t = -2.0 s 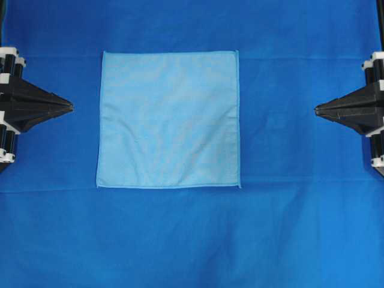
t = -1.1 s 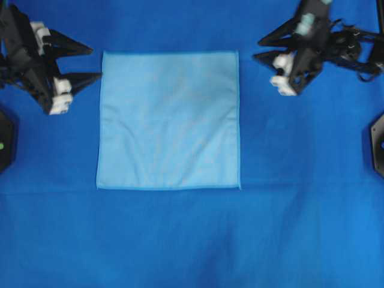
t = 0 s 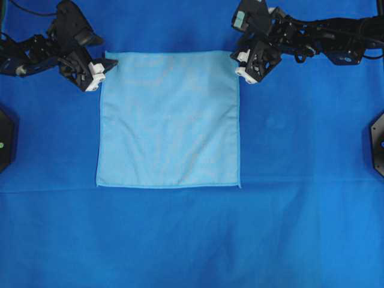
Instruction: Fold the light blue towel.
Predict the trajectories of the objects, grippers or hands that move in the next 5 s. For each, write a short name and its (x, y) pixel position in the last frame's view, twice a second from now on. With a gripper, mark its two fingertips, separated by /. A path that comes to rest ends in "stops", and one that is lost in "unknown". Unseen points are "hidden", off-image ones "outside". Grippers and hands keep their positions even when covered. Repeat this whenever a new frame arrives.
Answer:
light blue towel: (169, 120) (169, 118) (169, 123) (169, 128) (168, 138) (168, 146) stops
robot's left gripper: (100, 40)/(117, 66) (109, 57)/(112, 61) (108, 46)/(110, 50) (105, 71)/(106, 75) (105, 127)/(105, 132) (102, 167)/(102, 172) (109, 164)/(107, 182) (113, 144)/(110, 177) (105, 99)/(108, 129) (104, 102)/(107, 130) (104, 118)/(105, 123)
robot's right gripper: (228, 60)/(242, 36) (233, 55)/(238, 45) (233, 42)/(238, 33) (232, 64)/(236, 54) (232, 128)/(235, 118) (232, 161)/(234, 150) (229, 164)/(231, 151) (228, 172)/(232, 137) (225, 124)/(236, 92) (225, 122)/(236, 92) (230, 119)/(234, 107)

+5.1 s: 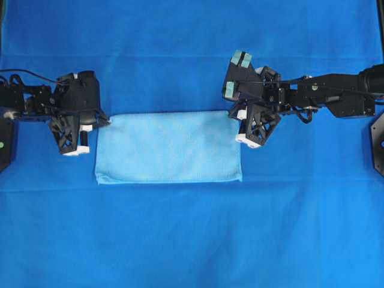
light blue towel: (169, 148) (169, 143) (169, 108) (180, 105) (192, 103) (200, 105) (231, 111) (261, 116) (247, 117) (228, 122) (216, 125)
robot's left gripper: (104, 119)/(104, 124) (99, 117)/(100, 122) (90, 97)/(91, 103) (90, 100)/(91, 106) (133, 143)/(132, 150) (204, 173)/(203, 180) (234, 178)/(233, 185) (291, 188)/(290, 195) (255, 181)/(254, 187) (209, 186)/(208, 192) (205, 184)/(204, 196)
robot's right gripper: (231, 118)/(234, 108) (232, 111)/(235, 100) (243, 92)/(247, 81) (245, 87)/(249, 75) (232, 39)/(238, 28) (200, 18)/(206, 6) (227, 27)/(233, 16) (269, 37)/(274, 25) (230, 42)/(234, 31) (201, 50)/(205, 39) (202, 53)/(206, 42)

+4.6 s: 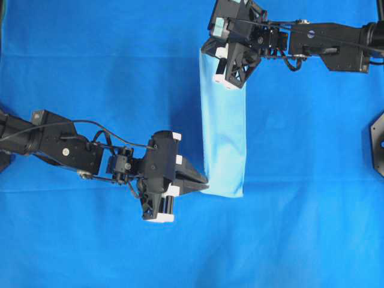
light blue towel: (224, 123) (215, 125) (209, 126) (209, 126) (209, 126) (209, 124) (209, 122) (208, 121) (208, 119) (208, 118) (208, 125)
robot's left gripper: (208, 186)/(207, 192) (206, 179)/(203, 203) (197, 162)/(192, 199) (161, 91)/(163, 127) (151, 74)/(156, 108) (168, 51)/(177, 83) (182, 43)/(193, 69) (181, 50)/(187, 64) (180, 58)/(182, 62) (182, 48)/(183, 53) (179, 78)/(180, 83)
robot's right gripper: (201, 50)/(205, 39) (201, 56)/(207, 39) (203, 63)/(214, 29) (242, 87)/(251, 49) (261, 97)/(269, 60) (242, 71)/(256, 40) (235, 70)/(249, 43) (234, 64)/(241, 51) (237, 60)/(242, 51) (238, 47)/(243, 38) (242, 77)/(247, 66)

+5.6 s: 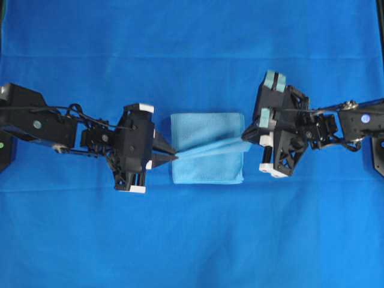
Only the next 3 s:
robot's left gripper: (174, 156)/(173, 162) (177, 170)/(176, 176) (182, 156)/(176, 193) (170, 150)/(164, 187) (117, 131)/(108, 172) (65, 102)/(61, 141) (61, 101)/(58, 140)
robot's right gripper: (246, 141)/(249, 129) (243, 160)/(245, 149) (237, 173)/(246, 139) (244, 176)/(250, 136) (304, 146)/(307, 101) (331, 135)/(336, 95) (330, 138)/(334, 98)

